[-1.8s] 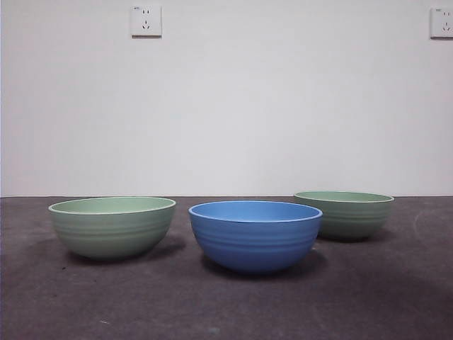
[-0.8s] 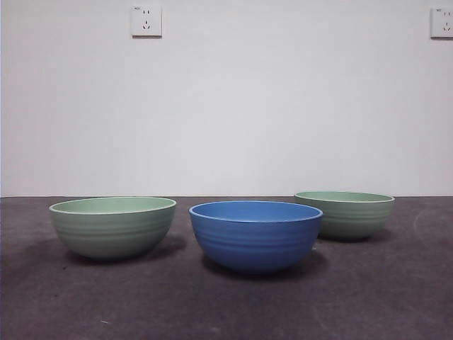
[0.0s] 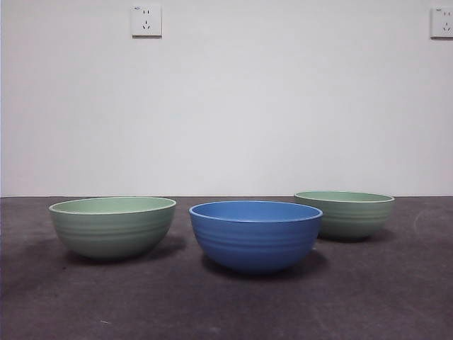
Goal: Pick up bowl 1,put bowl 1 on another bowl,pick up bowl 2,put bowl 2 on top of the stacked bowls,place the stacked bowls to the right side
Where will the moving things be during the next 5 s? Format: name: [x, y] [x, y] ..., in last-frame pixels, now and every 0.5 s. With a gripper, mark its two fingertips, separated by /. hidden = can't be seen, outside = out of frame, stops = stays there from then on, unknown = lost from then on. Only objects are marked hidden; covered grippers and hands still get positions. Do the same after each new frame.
green bowl: [344, 215] [344, 215] [344, 215] [344, 215] [343, 209] [334, 168] [312, 140] [271, 189] [259, 220] [255, 221] [255, 221]
right gripper: outside [426, 21]/[452, 62] [388, 88]/[450, 123] [366, 157]/[430, 180] [366, 198]/[409, 211] [367, 162]/[389, 171] [353, 137]/[359, 142] [314, 180]/[320, 184] [294, 203]/[317, 208] [332, 107]/[374, 107] outside

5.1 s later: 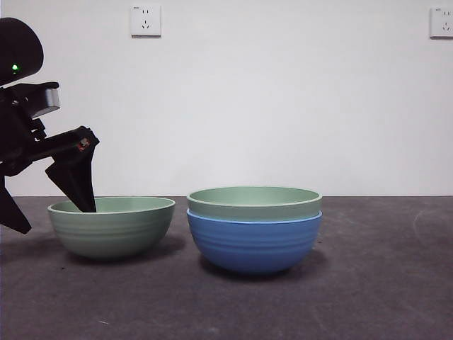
green bowl: [255, 221] [255, 221] [255, 221] [255, 221] [251, 220] [254, 221] [254, 221] [254, 221] [257, 221] [261, 215] [332, 173]
green bowl: [113, 227] [108, 217] [179, 109] [242, 152] [253, 191] [253, 205] [253, 205] [253, 205] [256, 204] [261, 198] [332, 157]
blue bowl: [255, 237] [255, 237] [255, 237] [255, 237] [252, 237] [254, 237] [254, 237] [254, 237] [256, 237] [261, 231] [332, 185]
left gripper: [94, 219]/[28, 232] [71, 220]/[64, 222] [135, 111]/[130, 114] [198, 148]/[192, 151] [221, 184]/[207, 187] [229, 166]/[199, 173] [206, 45]/[177, 59] outside outside outside outside
right gripper: outside outside [422, 2]/[452, 11] [422, 3]/[452, 14] [424, 5]/[452, 17] [425, 8]/[452, 21] [345, 76]/[395, 95] [297, 169]/[352, 194] [296, 209]/[328, 228] [303, 202]/[324, 215] [368, 165]/[384, 178]

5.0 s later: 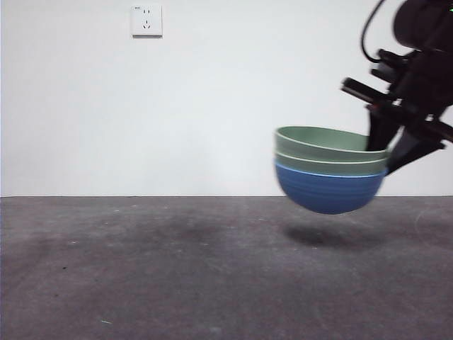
green bowl: [331, 171] [359, 199] [367, 205] stops
green bowl: [331, 156] [359, 186] [366, 195] stops
blue bowl: [331, 184] [359, 213] [367, 219] stops
right gripper: [367, 164]/[383, 177] [396, 193]/[413, 205] [400, 201]/[426, 221] [414, 144]/[447, 157] outside outside outside outside outside outside outside

